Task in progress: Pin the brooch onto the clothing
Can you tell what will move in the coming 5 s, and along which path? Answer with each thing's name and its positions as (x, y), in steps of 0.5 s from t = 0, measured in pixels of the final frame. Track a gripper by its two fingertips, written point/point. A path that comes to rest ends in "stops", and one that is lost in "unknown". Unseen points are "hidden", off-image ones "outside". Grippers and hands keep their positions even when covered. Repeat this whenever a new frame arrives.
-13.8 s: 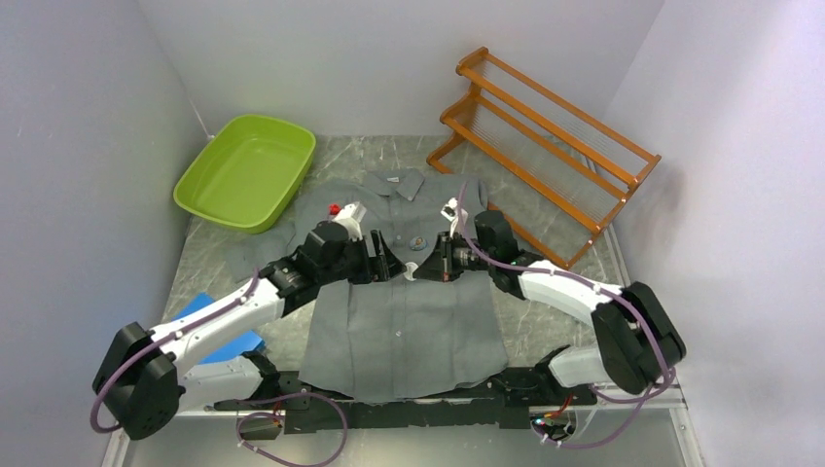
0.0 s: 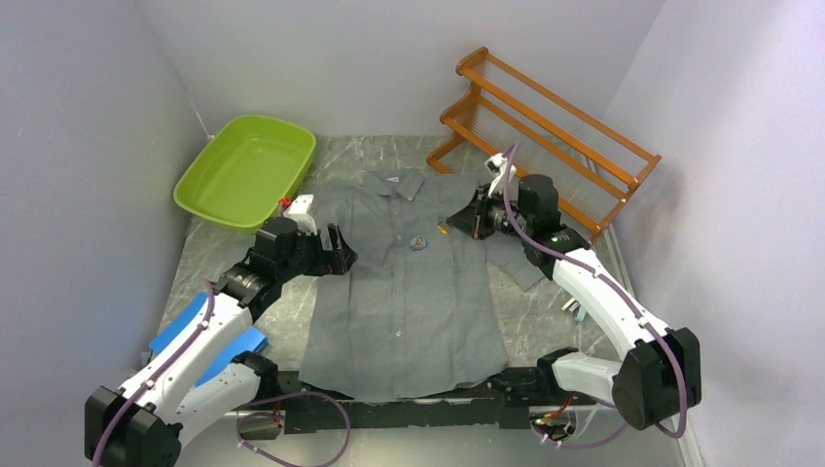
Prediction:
orange and blue brooch: (442, 227) (437, 231) (432, 231) (428, 231) (423, 231) (419, 231) (414, 231) (411, 236) (418, 234) (423, 231) (427, 224)
robot's left gripper: (325, 254)/(356, 255) (354, 265)/(377, 266) (394, 298)/(414, 304) (401, 309)/(412, 312) (392, 310)/(423, 320) (364, 292)/(396, 293) (348, 313)/(378, 307) (353, 309)/(381, 302) (359, 305)/(386, 299) stops
robot's right gripper: (449, 219)/(449, 219) (443, 223)/(443, 223) (448, 225)/(448, 225) (452, 224)/(452, 224) (450, 223)/(450, 223) (431, 217)/(432, 217) (413, 222)/(414, 222) (409, 231)/(409, 231) (415, 230)/(416, 230) (427, 224)/(427, 225) (435, 216)/(436, 216)

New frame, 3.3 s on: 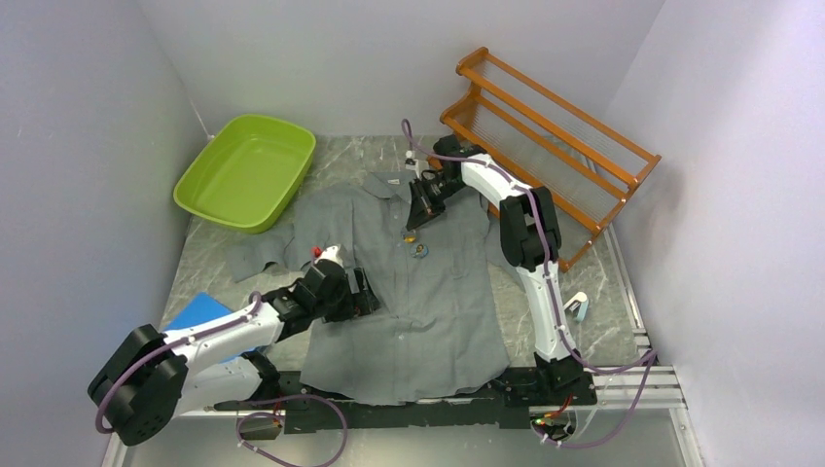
orange and blue brooch: (409, 236) (415, 235) (422, 233) (426, 227) (429, 221) (415, 232) (419, 235) (425, 236) (429, 232) (431, 225) (435, 221)
robot's left gripper: (350, 311)/(379, 305) (356, 307)/(383, 301) (361, 304)/(387, 299) (360, 305)/(387, 299) (359, 305)/(388, 301) (363, 304)/(393, 302) (363, 304)/(394, 301) (347, 308)/(379, 303) (334, 313)/(367, 308) (353, 279)/(385, 277) (386, 255)/(412, 256)
robot's right gripper: (408, 229)/(409, 229) (412, 231)/(413, 232) (422, 226)/(422, 227) (433, 221)/(434, 221) (428, 214)/(429, 214) (413, 225)/(414, 224) (417, 228)/(418, 228) (427, 228)/(427, 228) (439, 211)/(440, 211) (431, 215)/(431, 215) (441, 207)/(442, 206)

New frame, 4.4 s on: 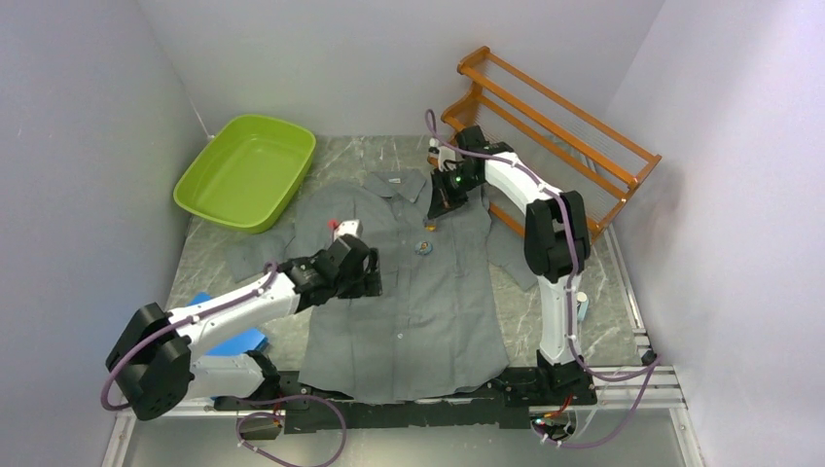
orange and blue brooch: (431, 226) (434, 222) (438, 218) (437, 231) (444, 235) (451, 239) (448, 233) (443, 225) (435, 214) (429, 205) (429, 201)
round grey-green badge: (423, 248) (423, 248) (423, 248) (423, 248) (421, 249) (419, 250) (409, 254) stops
robot's left gripper: (348, 287)/(380, 286) (386, 254)/(411, 255) (390, 262)/(404, 263) (389, 265)/(389, 265) (386, 267)/(386, 267) (378, 267)/(378, 267) (363, 272)/(363, 272) (352, 274)/(377, 278) (371, 254)/(395, 260) (368, 258)/(392, 264) (364, 261)/(388, 267)
robot's right gripper: (430, 217)/(431, 217) (440, 206)/(441, 205) (441, 212)/(442, 212) (436, 225)/(437, 225) (441, 231)/(441, 231) (451, 232)/(452, 232) (456, 225)/(457, 225) (431, 225)/(432, 225) (425, 214)/(426, 215) (439, 200)/(439, 201) (441, 193)/(440, 194)

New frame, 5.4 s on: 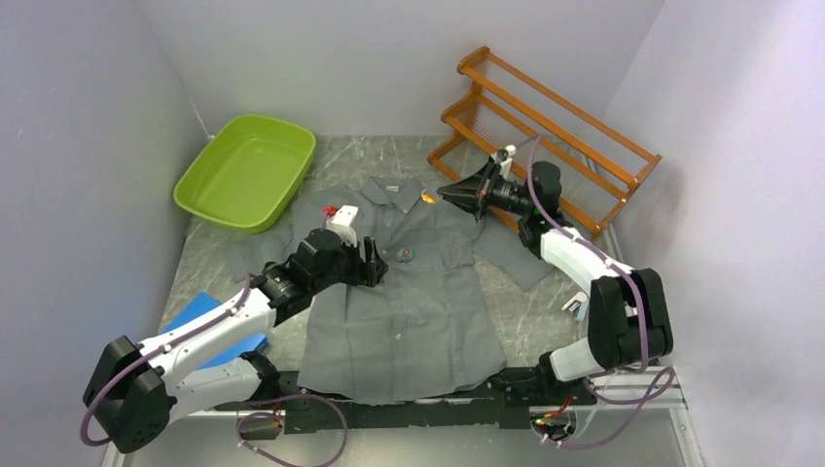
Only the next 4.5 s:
orange and blue brooch: (429, 197) (428, 219) (429, 216) (429, 212) (430, 211) (427, 217) (421, 228) (413, 250) (401, 282) (390, 314)
robot's left gripper: (363, 260)/(387, 266) (386, 243)/(401, 245) (408, 232)/(416, 235) (423, 226)/(427, 229) (431, 220)/(431, 220) (430, 218)/(431, 219) (429, 221)/(429, 221) (396, 266)/(396, 266) (384, 312)/(384, 312) (384, 317)/(384, 317)
robot's right gripper: (438, 190)/(438, 191) (435, 211)/(436, 211) (436, 219)/(436, 218) (440, 206)/(440, 206) (440, 205)/(440, 205) (439, 206)/(439, 206) (437, 213)/(439, 212) (430, 257)/(434, 237) (414, 296)/(407, 277) (395, 306)/(390, 298)

